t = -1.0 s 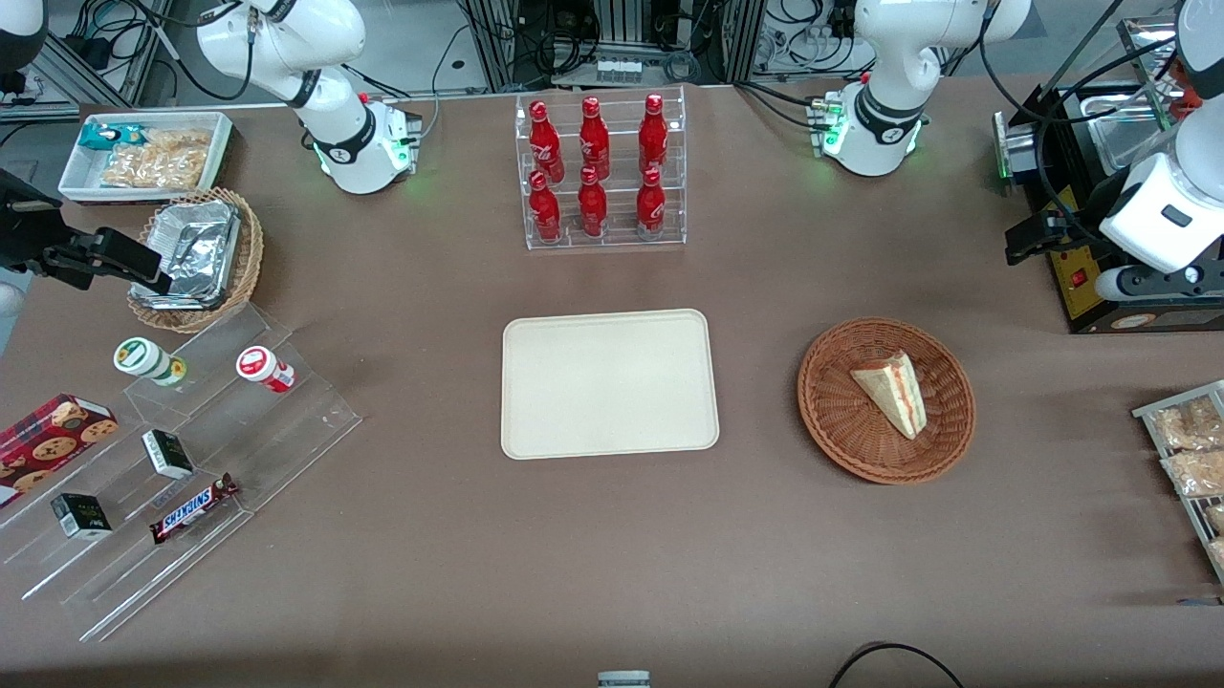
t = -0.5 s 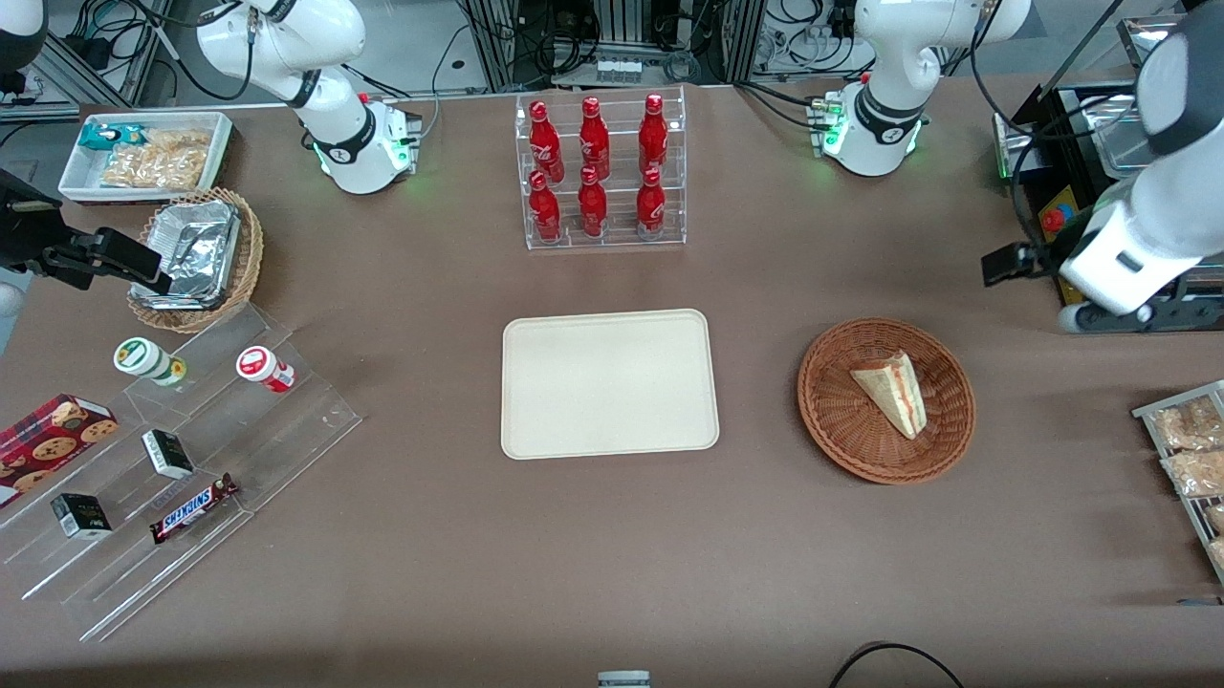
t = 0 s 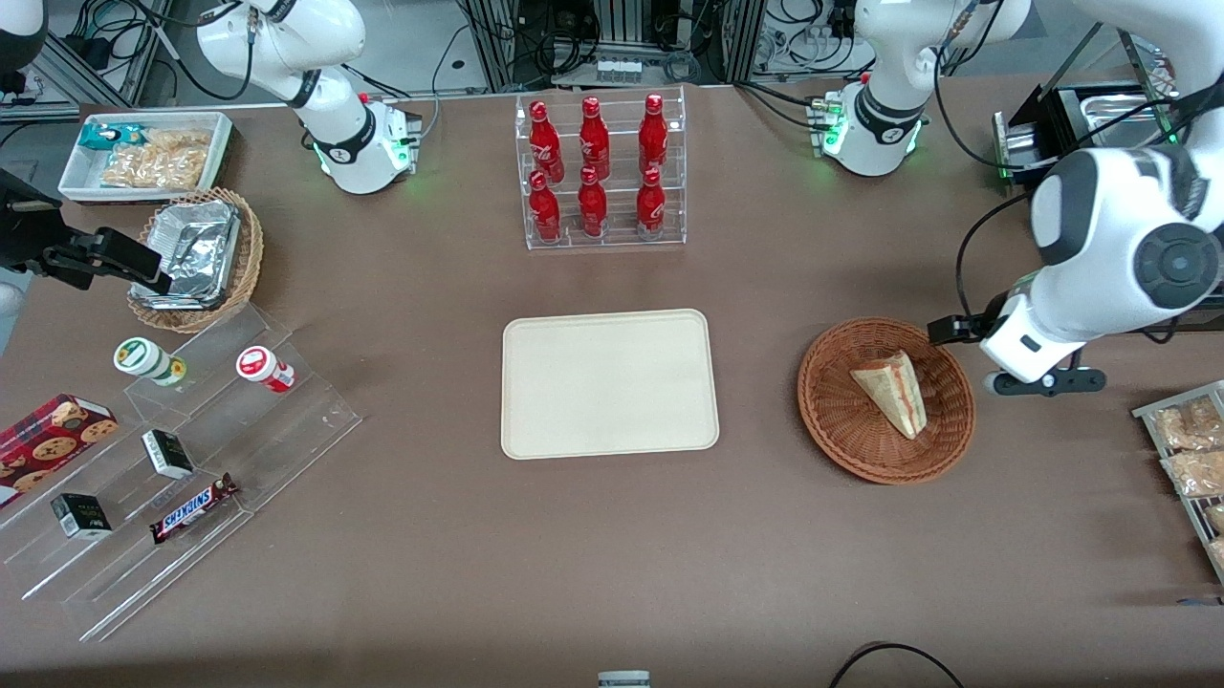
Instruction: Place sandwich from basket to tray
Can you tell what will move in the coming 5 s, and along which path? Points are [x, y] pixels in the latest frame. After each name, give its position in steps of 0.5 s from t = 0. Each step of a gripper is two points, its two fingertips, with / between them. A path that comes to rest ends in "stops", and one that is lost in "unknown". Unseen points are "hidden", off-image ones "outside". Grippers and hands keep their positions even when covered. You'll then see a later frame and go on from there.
wrapped triangular sandwich: [893, 394] [893, 394] [893, 394] [893, 394] [893, 396] [893, 399] [878, 394] [811, 374] [713, 374] [647, 377] [619, 380]
gripper: [938, 339]/[1000, 335] [916, 363]/[971, 351] [900, 373]/[943, 344] [884, 384]/[921, 351] [878, 391]/[914, 359] [877, 386]/[895, 367] [884, 374]/[893, 370] [808, 342]/[817, 341] [704, 345]/[712, 344] [634, 350]/[641, 349] [608, 360]/[615, 358]

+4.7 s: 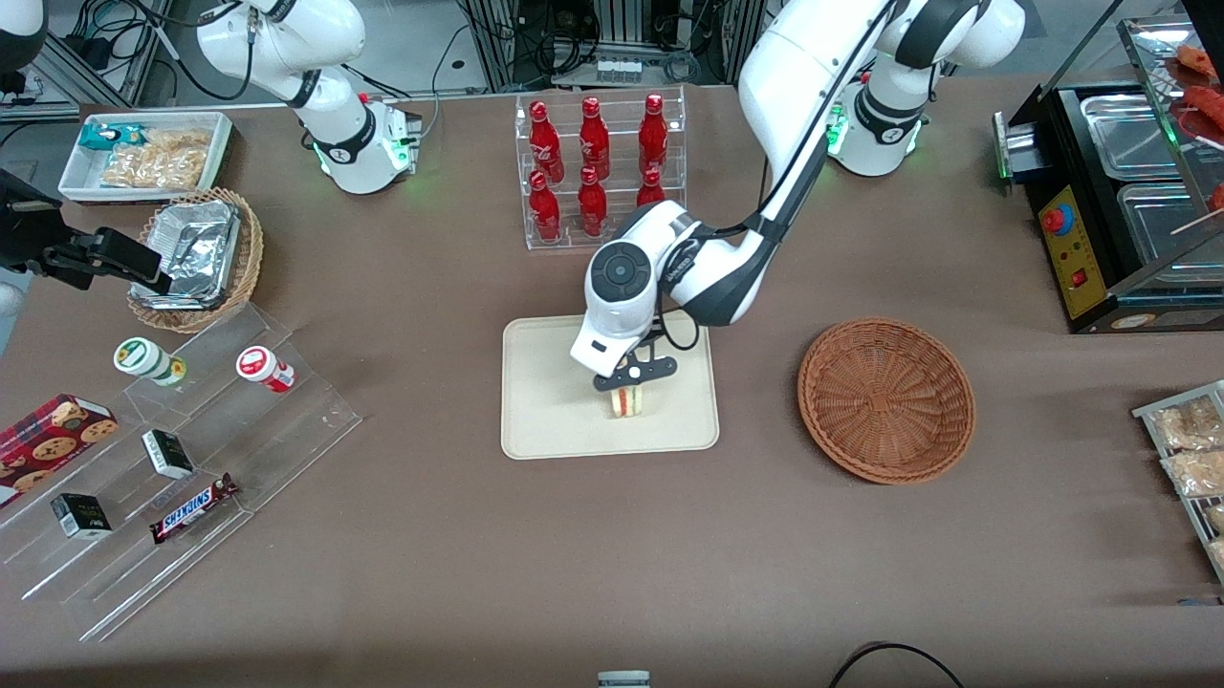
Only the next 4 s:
gripper: [618, 353]/[626, 351] [604, 363]/[617, 360] [584, 357]/[633, 345] [642, 358]/[700, 348] [724, 361]/[785, 352] [798, 350]/[862, 340] [869, 311]/[936, 304] [960, 275]/[1033, 268] [999, 267]/[1076, 260]

